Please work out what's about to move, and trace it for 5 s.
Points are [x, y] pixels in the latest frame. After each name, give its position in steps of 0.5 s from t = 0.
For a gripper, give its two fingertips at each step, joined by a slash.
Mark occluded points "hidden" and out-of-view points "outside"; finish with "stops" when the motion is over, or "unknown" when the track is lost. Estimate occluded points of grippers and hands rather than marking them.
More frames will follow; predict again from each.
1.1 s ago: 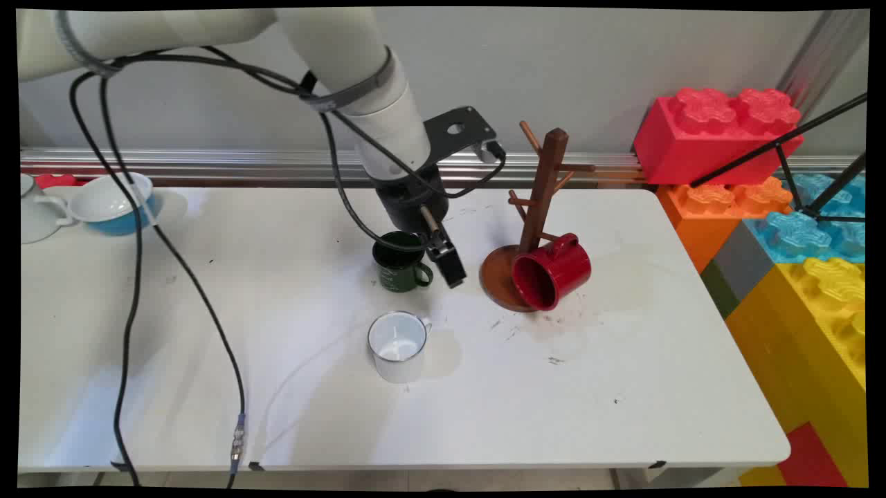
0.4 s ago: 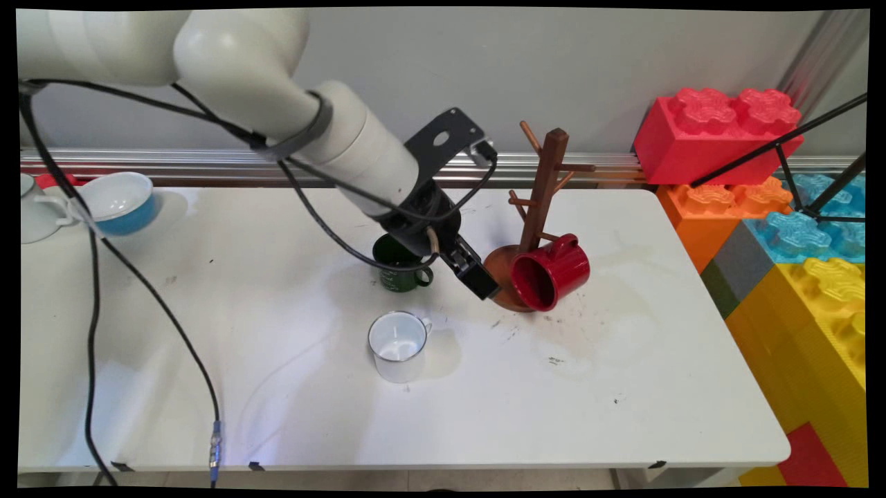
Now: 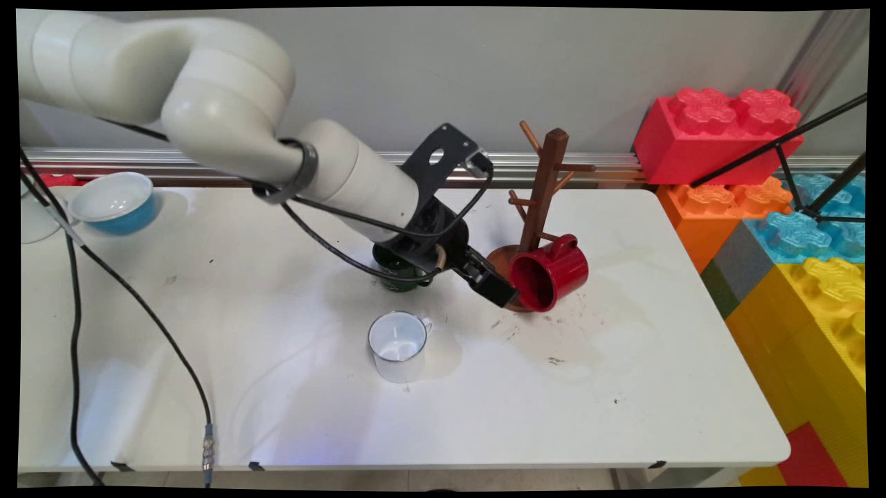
red mug: [550, 273] [554, 273] [552, 273] [551, 273] [550, 273] [550, 273] [550, 273] [551, 273] [555, 273] [561, 275] [568, 281]
black robot gripper: [508, 300]/[473, 274] [530, 300]/[492, 280] [540, 299]/[505, 284] [550, 298]/[516, 285] [561, 294]/[527, 285] [571, 289]/[536, 284] [581, 284]/[544, 281] [591, 280]/[553, 279] [588, 279]/[558, 279] [579, 280]/[563, 280] [578, 282]/[568, 282]

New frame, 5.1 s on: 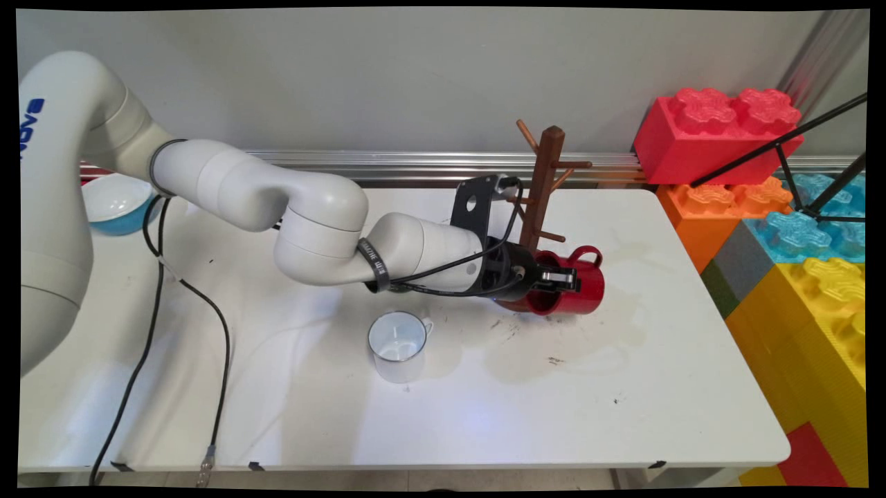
red mug: [569, 282] [580, 282] [594, 279] [580, 276] [566, 273] [551, 270] [532, 281] [513, 293] [496, 312] [488, 333] [487, 341]
black robot gripper: [579, 282]/[569, 282] [591, 279]/[581, 279] [606, 275]/[595, 275] [592, 276]/[581, 275] [577, 277]/[567, 274] [563, 279]/[553, 274] [552, 287]/[542, 282] [539, 299]/[528, 291] [522, 320]/[513, 312] [513, 342]/[504, 334] [516, 351]/[497, 338]

